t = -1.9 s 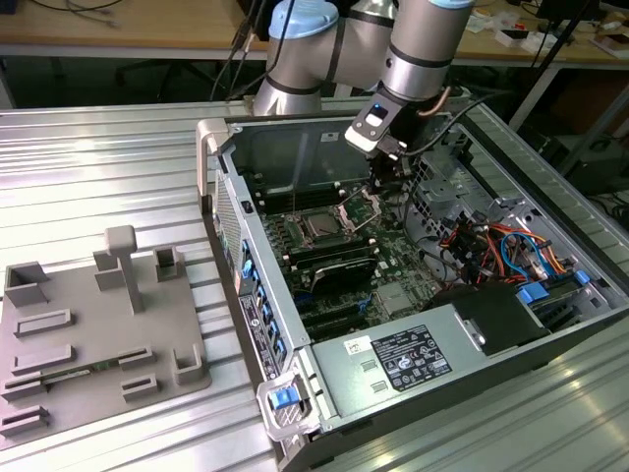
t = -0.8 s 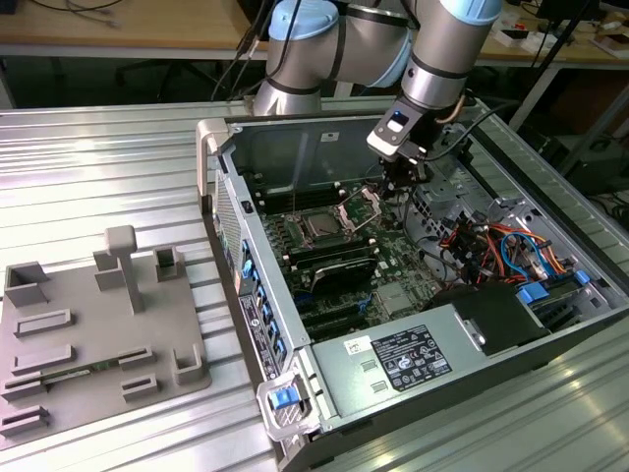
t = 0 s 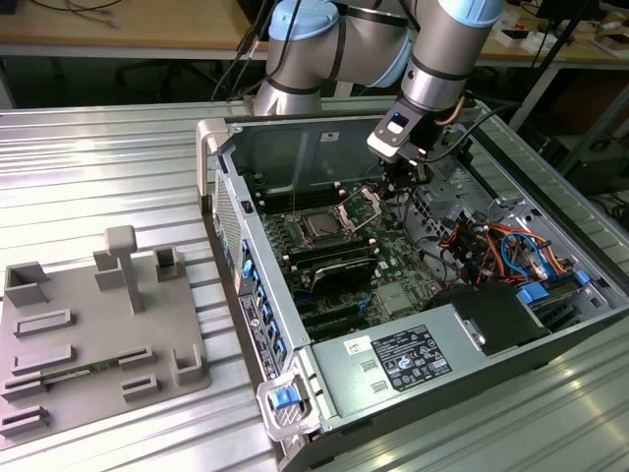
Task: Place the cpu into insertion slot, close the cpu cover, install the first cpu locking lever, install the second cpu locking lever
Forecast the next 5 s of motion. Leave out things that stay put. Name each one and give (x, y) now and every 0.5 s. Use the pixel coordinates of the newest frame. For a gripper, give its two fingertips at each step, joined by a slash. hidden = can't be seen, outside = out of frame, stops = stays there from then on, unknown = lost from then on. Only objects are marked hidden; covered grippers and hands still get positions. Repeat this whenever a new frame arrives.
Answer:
gripper: (390, 191)/(390, 190) (390, 191)/(389, 191) (389, 192)/(389, 192) (388, 194)/(388, 193) (386, 194)/(386, 194) (382, 195)/(382, 195) (382, 195)/(382, 195) (381, 195)/(381, 195) (378, 196)/(378, 196) stops

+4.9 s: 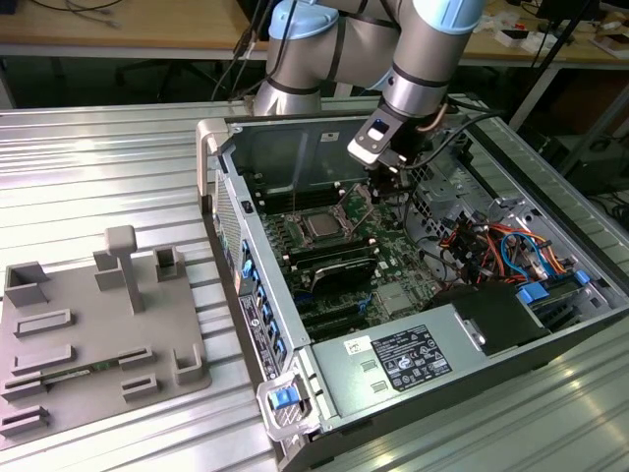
metal CPU socket cover: (353, 208) (351, 208) (349, 207) (347, 207) (345, 207) (343, 207) (341, 207) (334, 214) (327, 220) (323, 223) (323, 223)
gripper: (375, 196)/(375, 196) (372, 197)/(372, 197) (367, 198)/(367, 197) (364, 198)/(364, 198) (362, 199)/(362, 198) (360, 199)/(359, 199) (358, 199)/(358, 199) (358, 199)/(358, 199) (358, 200)/(358, 199) (354, 200)/(354, 200) (351, 201)/(351, 201)

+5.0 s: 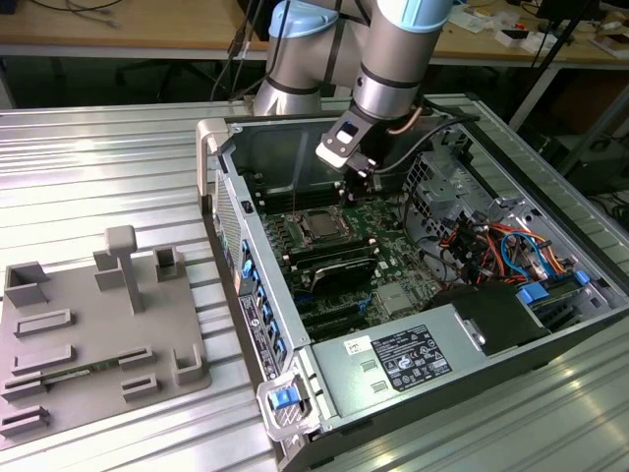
gripper: (351, 201)/(351, 201) (347, 202)/(347, 202) (344, 203)/(344, 203) (340, 204)/(340, 203) (338, 204)/(338, 204) (338, 204)/(338, 204) (338, 204)/(338, 204) (335, 205)/(335, 204) (328, 209)/(328, 209) (318, 212)/(318, 212) (314, 216)/(314, 216)

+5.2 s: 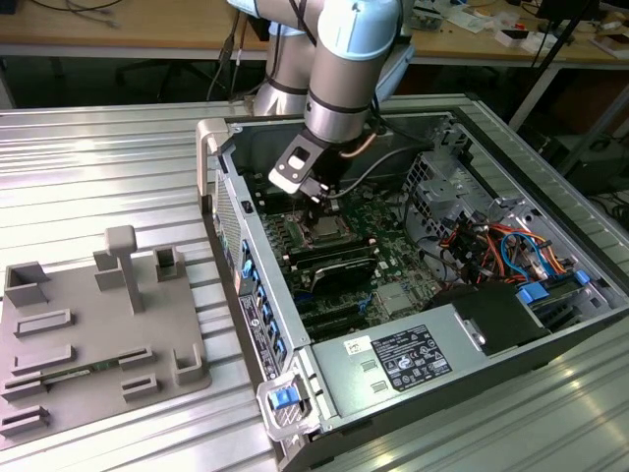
gripper: (313, 219)/(313, 218) (312, 220)/(312, 220) (313, 220)/(313, 219) (312, 221)/(312, 220) (312, 221)/(312, 221) (312, 220)/(312, 220) (315, 220)/(315, 220) (318, 220)/(318, 220) (323, 219)/(323, 219) stops

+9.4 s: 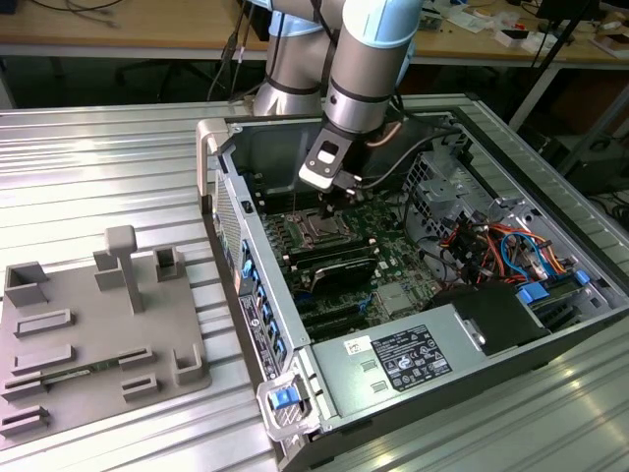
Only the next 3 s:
gripper: (329, 211)/(329, 211) (329, 211)/(329, 211) (329, 211)/(328, 211) (326, 211)/(326, 211) (326, 211)/(325, 210) (322, 211)/(322, 211) (316, 212)/(316, 212)

